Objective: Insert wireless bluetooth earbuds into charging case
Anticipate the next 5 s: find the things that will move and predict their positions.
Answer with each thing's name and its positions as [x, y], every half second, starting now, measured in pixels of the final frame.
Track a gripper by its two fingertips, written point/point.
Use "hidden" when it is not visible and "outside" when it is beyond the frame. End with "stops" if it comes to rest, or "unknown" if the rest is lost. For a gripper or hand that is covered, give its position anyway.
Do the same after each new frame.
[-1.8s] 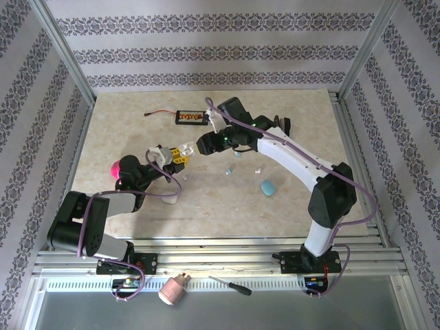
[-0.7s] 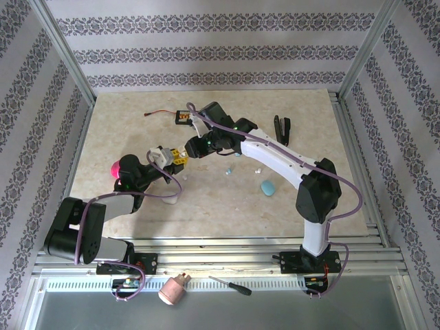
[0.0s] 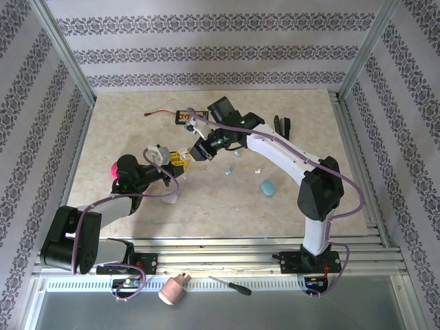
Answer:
white rectangular charging case: [184, 154] [186, 152] [187, 150] [187, 151] [188, 153] [189, 156] [190, 158] [190, 160] [191, 162] [200, 152] [211, 138]
robot's left gripper: [187, 157]/[189, 160] [187, 155]/[189, 159] [188, 153]/[190, 157] [188, 153]/[189, 157] [189, 156]/[190, 160] [189, 157]/[190, 161] [189, 158]/[191, 162] [191, 161]/[192, 166] [191, 161]/[192, 166] [191, 161]/[192, 166] [179, 145]/[191, 166]
robot's right gripper: [188, 156]/[190, 153] [191, 157]/[198, 146] [193, 149]/[201, 142] [193, 151]/[202, 144] [185, 137]/[193, 133] [187, 145]/[191, 143] [196, 153]/[200, 147] [205, 169]/[205, 148] [197, 171]/[196, 159] [195, 165]/[195, 160] [211, 146]/[214, 144]

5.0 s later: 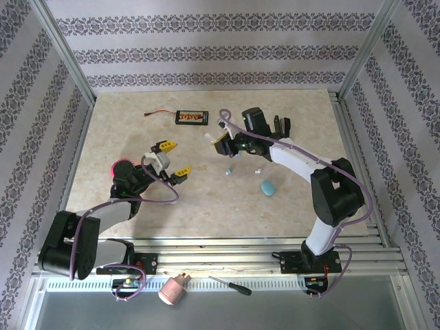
white rectangular charging case: [211, 138] [217, 133] [219, 134] stops
white oval charging case: [169, 198] [169, 198] [169, 198] [169, 198] [169, 198] [169, 198] [175, 191] [186, 179] [196, 167] [207, 166] [218, 168]
robot's left gripper: [179, 145]/[191, 166] [174, 148]/[190, 167] [172, 153]/[189, 170] [153, 150]/[176, 155] [136, 157]/[158, 149] [127, 159]/[146, 146] [127, 158]/[146, 146] [126, 158]/[147, 147] [148, 146]/[169, 145] [189, 147]/[205, 163] [215, 169]/[217, 190]
robot's right gripper: [212, 146]/[214, 143] [217, 137]/[220, 138] [218, 138]/[222, 139] [218, 136]/[236, 131] [187, 185]/[196, 165] [169, 203]/[173, 186] [169, 205]/[171, 191] [170, 202]/[171, 194] [190, 178]/[192, 171] [221, 169]/[224, 162] [221, 174]/[222, 168]

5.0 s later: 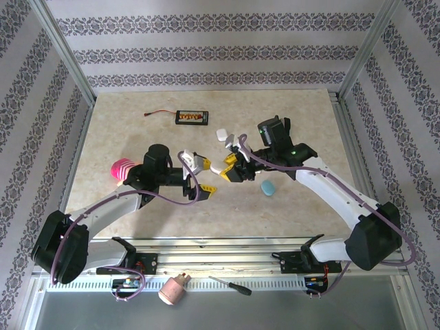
robot's left gripper: [215, 168]/[217, 189] [218, 170]/[218, 186] [220, 172]/[220, 183] [221, 171]/[221, 183] [222, 172]/[222, 181] [221, 171]/[221, 180] [221, 172]/[221, 181] [221, 171]/[221, 180] [214, 166]/[215, 174] stops
robot's right gripper: [221, 174]/[222, 168] [220, 177]/[220, 171] [220, 178]/[220, 172] [220, 178]/[220, 172] [221, 179]/[221, 171] [221, 178]/[223, 164] [223, 169]/[226, 155] [225, 166]/[233, 146] [244, 147]/[257, 140] [260, 151]/[269, 156] [257, 167]/[263, 172]

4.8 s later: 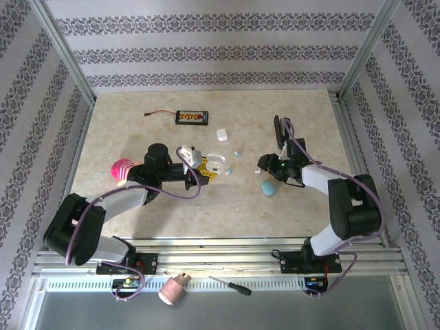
white earbud: [258, 171] [258, 171] [257, 171] [255, 170] [253, 169] [253, 169] [251, 169] [253, 168] hidden hidden [230, 157]
robot's right gripper: [258, 164]/[265, 169] [257, 167]/[262, 171] [255, 166]/[260, 170] [253, 166]/[257, 170] [252, 164]/[255, 167] [252, 165]/[254, 167] [250, 165]/[253, 168] [250, 165]/[253, 167] [255, 164]/[258, 164] [254, 162]/[258, 162] [232, 155]/[235, 154]

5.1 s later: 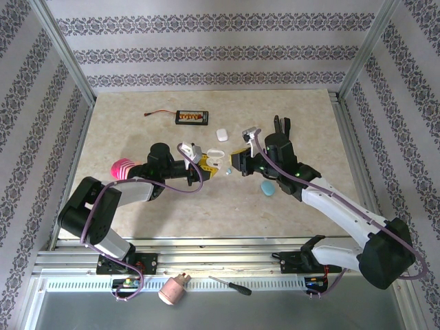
white oval charging case: [214, 159] [215, 159] [215, 159] [215, 158] [193, 142] [181, 133] [172, 126] [163, 120] stops
white earbud: [230, 157] [220, 162] [219, 162] [218, 162] [197, 146] [185, 136] [177, 129] [168, 122] stops
white earbud: hidden hidden hidden hidden [184, 177] hidden hidden hidden hidden hidden [212, 189]
robot's left gripper: [215, 162]/[217, 169] [216, 163]/[217, 170] [216, 163]/[217, 170] [216, 162]/[217, 169] [196, 147]/[199, 153] [170, 128]/[175, 132] [163, 123]/[168, 127] stops
robot's right gripper: [229, 156]/[231, 155] [220, 161]/[222, 160] [219, 160]/[220, 158] [216, 164]/[222, 158] [217, 159]/[225, 151] [192, 178]/[200, 168] [181, 183]/[185, 175] [181, 179]/[184, 175] [185, 179]/[186, 177] [205, 191]/[207, 189] [213, 192]/[218, 186]

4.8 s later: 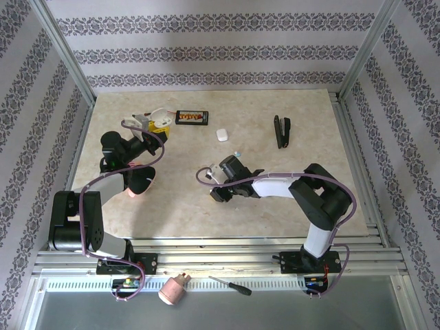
white oval charging case: [161, 119] [162, 120] [162, 122] [162, 124] [163, 125] [163, 125] [163, 126] [164, 126] [164, 127] [165, 128] [174, 133]
white earbud: [166, 120] [167, 122] [168, 124] [168, 126] [168, 127] [168, 127] [169, 128] [169, 129] [170, 129] [171, 130] [179, 136]
white earbud: [212, 190] [212, 188] [213, 187] [213, 187] [212, 187] [211, 187] [210, 186] [210, 185] [210, 184] [210, 184] [214, 181]
robot's left gripper: [163, 122]/[168, 127] [164, 124]/[169, 128] [164, 126]/[169, 130] [164, 128]/[169, 132] [165, 129]/[170, 133] [165, 129]/[170, 134] [166, 130]/[170, 135] [166, 131]/[171, 135] [166, 131]/[171, 136] [167, 132]/[171, 136] [174, 134]/[178, 140]
robot's right gripper: [211, 194]/[215, 189] [217, 187]/[223, 182] [215, 178]/[221, 173] [213, 185]/[219, 187] [210, 188]/[216, 192] [208, 186]/[213, 189] [208, 184]/[212, 186] [208, 183]/[212, 186] [210, 183]/[212, 185] [210, 182]/[212, 184] [214, 180]/[216, 182]

